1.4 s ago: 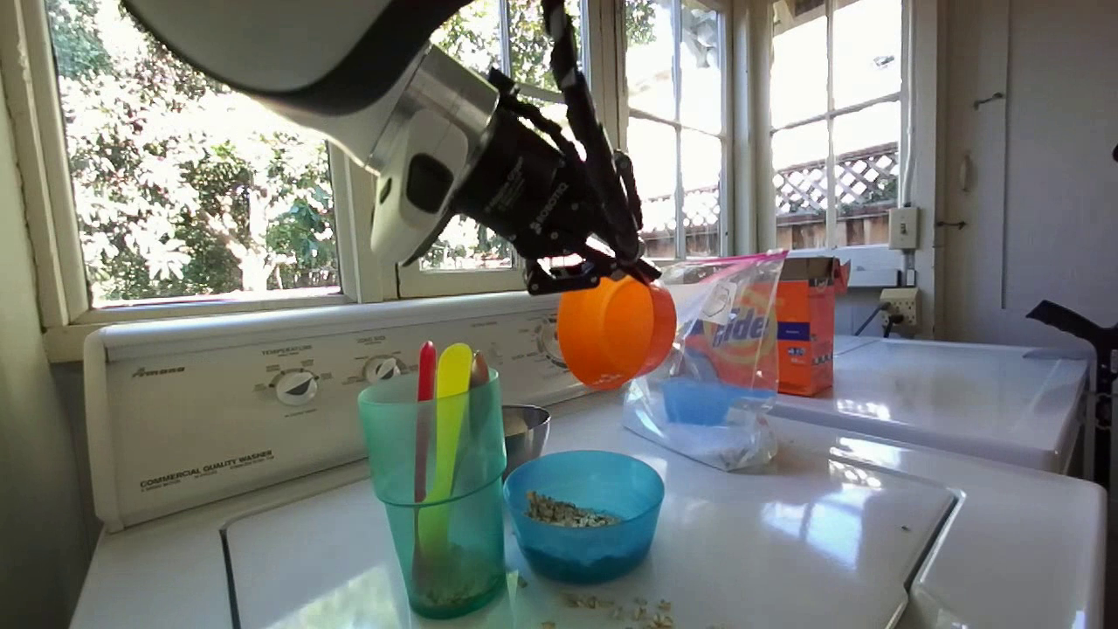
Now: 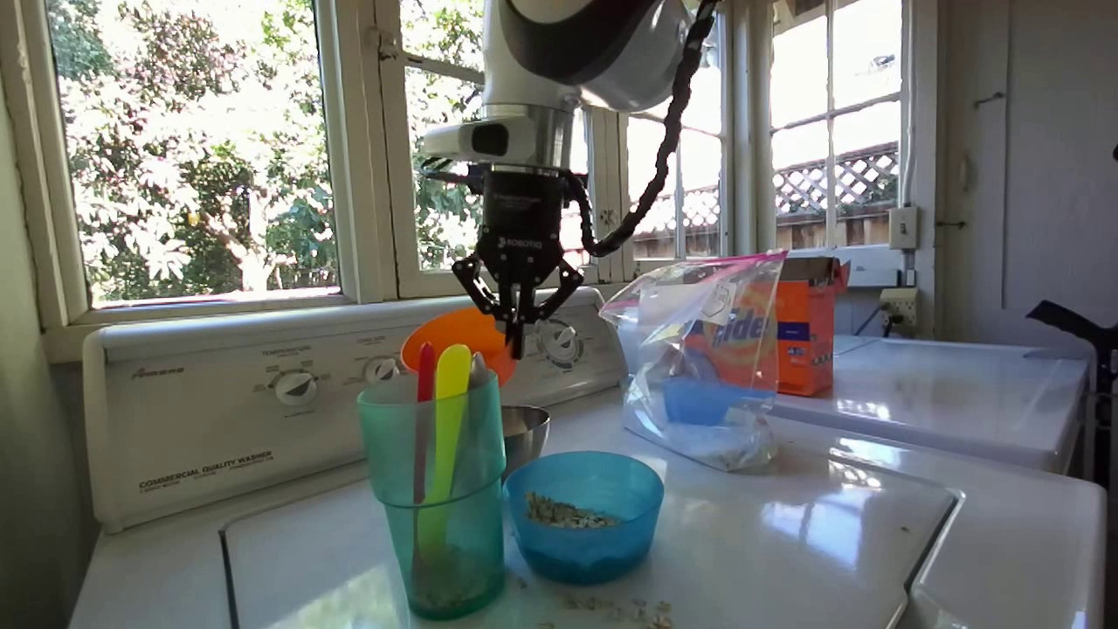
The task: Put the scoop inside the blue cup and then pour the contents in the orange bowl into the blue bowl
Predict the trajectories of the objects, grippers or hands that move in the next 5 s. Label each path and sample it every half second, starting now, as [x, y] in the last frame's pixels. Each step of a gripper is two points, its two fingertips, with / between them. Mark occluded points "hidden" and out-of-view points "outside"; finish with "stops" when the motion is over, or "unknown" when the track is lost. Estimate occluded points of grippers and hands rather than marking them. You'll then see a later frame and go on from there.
orange bowl: [456, 355] [483, 376] [507, 395] [506, 388] [493, 395] [479, 415] stops
gripper: [512, 357]/[515, 357] [556, 378]/[559, 378] [567, 395]/[571, 395] [566, 385]/[569, 385] [553, 404]/[556, 404] [528, 418]/[533, 420] [500, 369]/[554, 381] [528, 315]/[611, 317] [560, 264]/[640, 260] [587, 197]/[662, 204] [632, 213]/[702, 214]

